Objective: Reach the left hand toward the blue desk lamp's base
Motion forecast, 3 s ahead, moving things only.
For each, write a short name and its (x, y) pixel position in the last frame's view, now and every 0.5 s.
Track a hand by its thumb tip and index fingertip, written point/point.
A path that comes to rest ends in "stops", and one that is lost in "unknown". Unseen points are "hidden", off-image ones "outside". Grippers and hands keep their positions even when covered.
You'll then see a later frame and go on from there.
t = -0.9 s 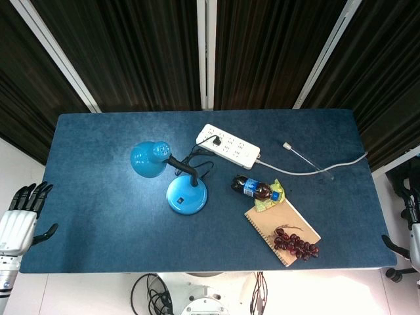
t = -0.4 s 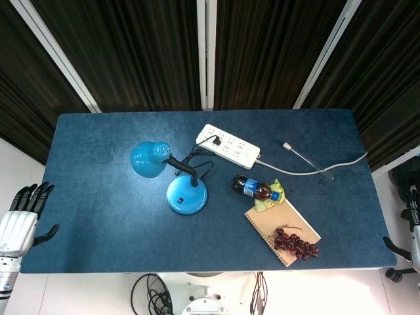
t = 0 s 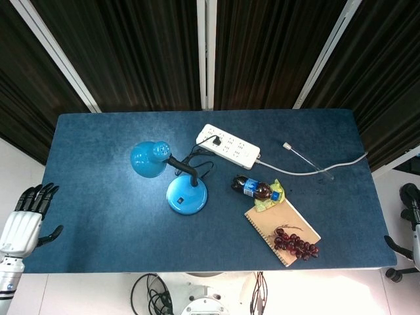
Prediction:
left robot hand: (62, 226)/(58, 187) (119, 234)/(129, 196) (171, 237)/(188, 205) (173, 233)/(190, 203) (168, 230)/(185, 200) stops
right robot hand: (386, 237)/(405, 191) (388, 236)/(408, 190) (396, 238)/(415, 193) stops

